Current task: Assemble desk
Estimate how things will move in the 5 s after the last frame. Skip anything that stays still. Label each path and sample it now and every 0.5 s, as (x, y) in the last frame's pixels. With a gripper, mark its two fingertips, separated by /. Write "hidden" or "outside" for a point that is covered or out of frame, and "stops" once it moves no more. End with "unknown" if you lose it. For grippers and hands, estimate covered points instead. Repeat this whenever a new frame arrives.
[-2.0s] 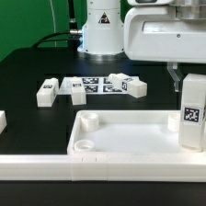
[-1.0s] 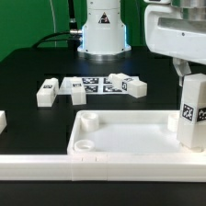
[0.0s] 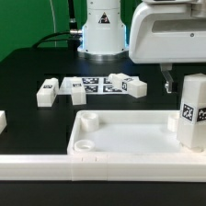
gripper: (177, 92)/outside (178, 94)/outside (189, 94)/(204, 90) (187, 93)/outside (187, 92)/outside (186, 91)/outside (176, 91)/outside (173, 98)/outside (176, 100)/outside (186, 97)/(203, 94) (184, 96)/(204, 96)

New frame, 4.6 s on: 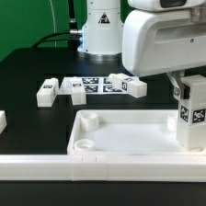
gripper: (186, 97)/(204, 94) (184, 96)/(204, 96) (183, 95)/(203, 99) (186, 94)/(200, 100) (179, 92)/outside (172, 95)/outside (174, 99)/outside (183, 99)/outside (185, 98)/(204, 96) (183, 97)/(204, 99) (185, 96)/(201, 101)

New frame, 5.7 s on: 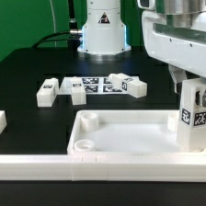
white desk leg: (194, 116) (193, 116) (193, 116) (193, 116) (192, 116) (188, 115) (184, 116) (187, 116) (190, 116) (192, 116) (192, 116)
white desk top: (137, 137) (137, 137) (137, 137) (137, 137) (137, 137) (135, 135) (132, 134) (133, 135) (135, 135) stops
gripper: (184, 95)/(202, 103) (173, 95)/outside (169, 99)/outside (172, 102)/outside (183, 100)/(203, 98) (178, 98)/(199, 98) (174, 98)/(194, 101) (183, 96)/(196, 102) (182, 94)/(200, 106) (176, 95)/outside (172, 98)/outside

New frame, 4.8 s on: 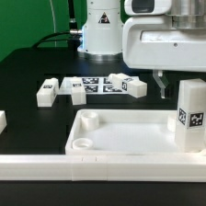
white desk leg: (192, 116) (192, 116) (192, 116) (192, 116) (191, 115) (186, 111) (182, 107) (181, 105) stops
white desk top: (136, 136) (136, 136) (136, 136) (135, 136) (134, 135) (131, 134) (127, 132) stops
gripper: (173, 97)/outside (171, 98)/outside (171, 100)/outside (183, 98)/(203, 96) (180, 96)/(201, 98) (159, 93)/(178, 99) (151, 90)/(189, 103) (162, 69)/outside (161, 67)/(204, 73) (161, 69)/(204, 72) (160, 72)/(201, 75)

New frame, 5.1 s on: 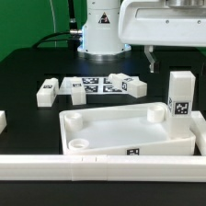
gripper: (160, 73)/(201, 75) (160, 70)/(196, 71) (157, 74)/(191, 74) (148, 76)/(175, 74) (142, 78)/(166, 77) (131, 77)/(155, 75) (124, 77)/(146, 76) (123, 81)/(145, 77) (121, 82)/(143, 78) (122, 81)/(143, 77) (121, 85)/(142, 81)

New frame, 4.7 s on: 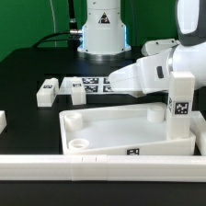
white desk leg: (181, 105) (181, 105) (180, 106) (179, 107) (178, 109) (176, 111) stops
gripper: (122, 84)/(144, 79) (120, 85)/(142, 81) (119, 81)/(141, 77) (117, 80)/(140, 77) (113, 81)/(137, 78) (111, 84)/(135, 82) (114, 83)/(137, 81) (114, 78)/(138, 76) (117, 78)/(142, 72) (118, 79)/(143, 73) (125, 86)/(148, 78)

